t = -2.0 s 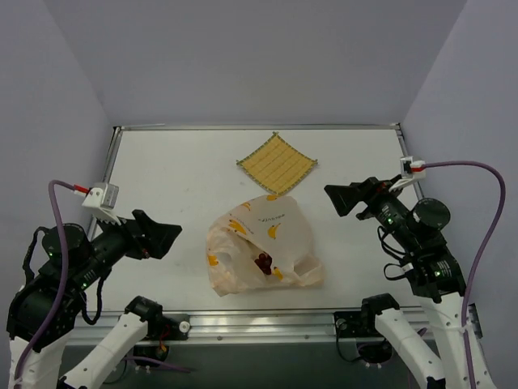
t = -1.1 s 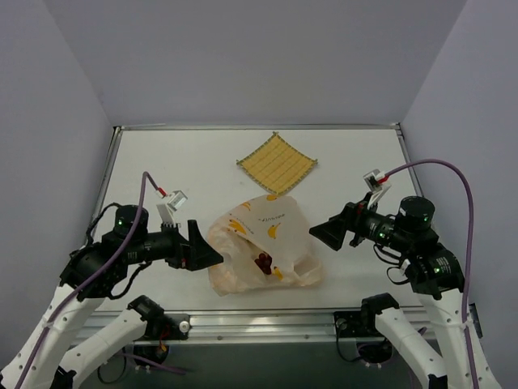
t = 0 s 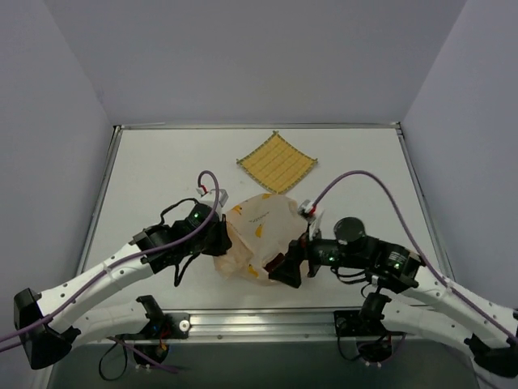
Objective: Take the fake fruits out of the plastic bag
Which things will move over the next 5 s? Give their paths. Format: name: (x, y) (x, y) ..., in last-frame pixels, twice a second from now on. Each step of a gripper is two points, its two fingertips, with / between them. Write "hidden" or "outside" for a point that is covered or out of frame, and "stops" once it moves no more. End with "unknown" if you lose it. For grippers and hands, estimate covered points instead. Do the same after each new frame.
banana-print plastic bag: (261, 239) (261, 239) (267, 237) (267, 239) (273, 236) (272, 236) (271, 234) (270, 241) stops
dark red grape bunch: (272, 257) hidden (280, 240) (282, 235) (283, 236) hidden (275, 238) (268, 255) hidden hidden (262, 258)
robot's left gripper: (232, 245)/(232, 245) (229, 242)/(229, 242) (229, 239)/(229, 239) (235, 248)/(235, 248) (243, 240)/(243, 240) (243, 234)/(243, 234) (239, 238)/(239, 238) (236, 253)/(236, 253) (238, 256)/(238, 256) (240, 258)/(240, 258) (241, 258)/(241, 258)
robot's right gripper: (269, 276)/(283, 259) (255, 253)/(268, 244) (301, 199)/(301, 199) (299, 207)/(300, 207) (294, 198)/(322, 198) (265, 220)/(265, 220) (246, 261)/(246, 261) (264, 273)/(268, 271) (254, 252)/(268, 248) (254, 256)/(278, 250) (262, 248)/(262, 248)

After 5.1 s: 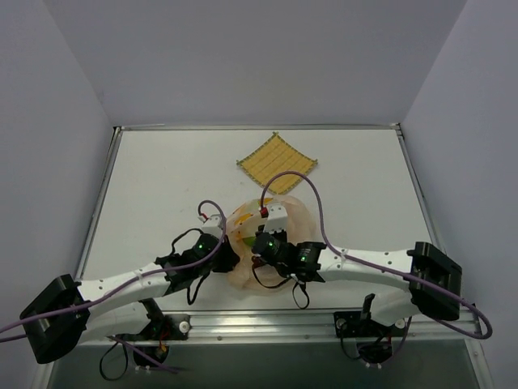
dark red grape bunch: (262, 258) (263, 247) (257, 219) (284, 148) (284, 161) (281, 162) (285, 161) stops
robot's left gripper: (241, 258)/(241, 258) (244, 254)/(244, 254) (244, 255)/(244, 255) (241, 258)/(241, 258) (237, 256)/(237, 256) (237, 256)/(237, 256) (238, 253)/(238, 253) (239, 251)/(239, 251) (240, 245)/(240, 245) stops
robot's right gripper: (261, 244)/(262, 244) (261, 238)/(262, 238) (255, 207)/(256, 206) (288, 128)/(289, 128) (283, 144)/(284, 144) (271, 144)/(277, 144) (271, 133)/(288, 133) (254, 204)/(254, 204) (252, 242)/(257, 240) (245, 234)/(263, 227) (238, 237)/(258, 228)

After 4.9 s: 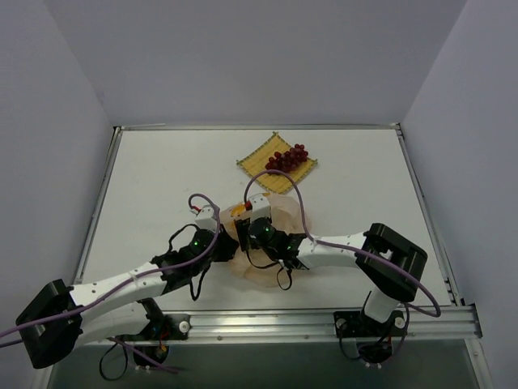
round bumpy green fruit: hidden hidden (244, 230) (250, 221) (263, 161) (261, 159) (259, 164) stops
robot's left gripper: (239, 242)/(239, 242) (236, 244)/(236, 244) (232, 243)/(232, 243) (234, 239)/(234, 239) (233, 252)/(233, 252) (239, 256)/(239, 256) (238, 253)/(238, 253) (236, 252)/(236, 252) (242, 241)/(242, 241) (245, 239)/(245, 239) (251, 241)/(251, 241)
robot's right gripper: (241, 235)/(258, 228) (241, 237)/(254, 232) (237, 240)/(252, 233) (245, 247)/(259, 238) (257, 163)/(274, 160) (257, 160)/(271, 158) (254, 168)/(267, 166) (254, 160)/(278, 156) (258, 207)/(258, 206) (260, 226)/(262, 226) (270, 219)/(284, 216)

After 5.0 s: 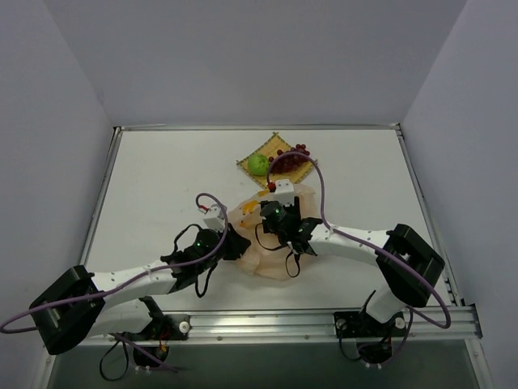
banana-print plastic bag: (272, 233) (276, 231) (279, 229) (274, 228) (260, 234) (245, 237) (243, 240) (242, 241) (243, 241) (244, 241) (248, 238)
round bumpy green fruit: (258, 165) (258, 165) (258, 164) (258, 164) (258, 163) (258, 163) (258, 163) (258, 164) (260, 159) (265, 151) (265, 150)
green and orange mango: hidden hidden hidden hidden (247, 235) (244, 200) (271, 150) (273, 166) (273, 172) stops
robot's left gripper: (251, 241)/(251, 241) (257, 233)/(257, 233) (261, 233)/(261, 233) (257, 241)/(257, 241) (225, 243)/(225, 243) (210, 248)/(210, 248) (202, 244)/(202, 244) (200, 244)/(200, 244) (200, 244)/(200, 244) (205, 243)/(205, 243) (214, 236)/(214, 236)
robot's right gripper: (270, 219)/(284, 217) (265, 232)/(274, 230) (268, 214)/(291, 213) (272, 215)/(288, 213) (242, 255)/(257, 246) (231, 194)/(246, 185) (257, 157)/(272, 154) (264, 176)/(278, 171) (267, 177)/(280, 170) (268, 181)/(288, 171) (286, 157)/(298, 155)

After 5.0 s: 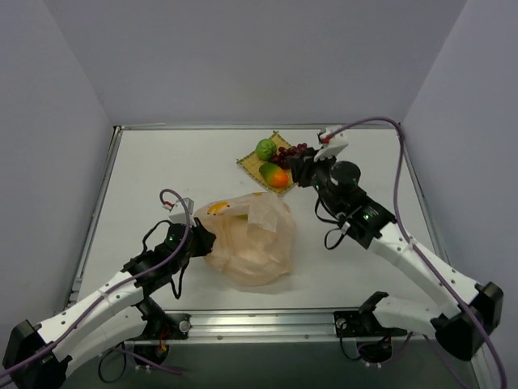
banana-print plastic bag: (248, 238) (257, 233) (259, 229) (261, 226) (262, 230) (262, 241) (256, 240) (252, 239) (239, 229) (214, 230) (223, 228)
yellow-green pear: (245, 212) (248, 212) (249, 209) (249, 208) (251, 213) (252, 222) (247, 206) (237, 202) (270, 146) (274, 148) (274, 151)
robot's left gripper: (215, 236)/(215, 236) (230, 231)/(230, 231) (236, 240)/(236, 240) (239, 239)/(239, 239) (237, 240)/(237, 240) (229, 234)/(229, 234) (222, 239)/(222, 239) (216, 243)/(216, 243) (192, 236)/(192, 236) (179, 248)/(179, 248) (189, 244)/(189, 244)
robot's right gripper: (288, 159)/(293, 158) (231, 237)/(231, 237) (249, 215)/(262, 214) (241, 198)/(267, 199) (240, 212)/(258, 210) (241, 222)/(261, 215) (236, 211)/(257, 205) (214, 200)/(236, 190) (255, 142)/(276, 140) (267, 132)/(285, 132) (267, 141)/(284, 140)

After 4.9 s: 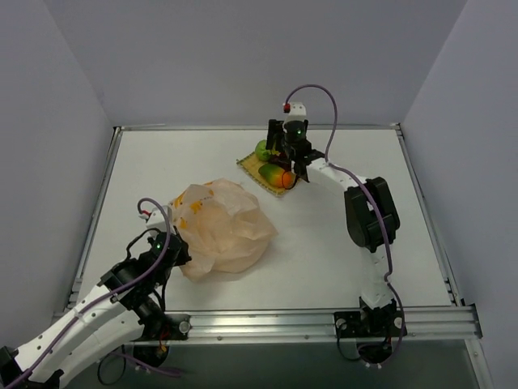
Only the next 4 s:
banana-print plastic bag: (222, 229) (228, 226) (234, 225) (240, 223) (237, 226) (193, 232) (206, 219) (216, 217) (214, 218)
yellow-green pear: (276, 148) (271, 153) (267, 154) (262, 156) (258, 165) stops
robot's left gripper: (188, 245)/(188, 245) (194, 244)/(194, 244) (196, 243)/(196, 243) (214, 242)/(214, 242) (206, 243)/(206, 243) (161, 253)/(161, 253) (198, 248)/(199, 248) (169, 226)/(196, 219) (120, 212)/(151, 205)
robot's right gripper: (268, 135)/(285, 135) (262, 151)/(279, 150) (259, 147)/(283, 146) (275, 127)/(303, 128) (274, 164)/(302, 163) (277, 178)/(305, 178) (282, 177)/(310, 178) (286, 181)/(314, 182) (341, 173)/(369, 183)

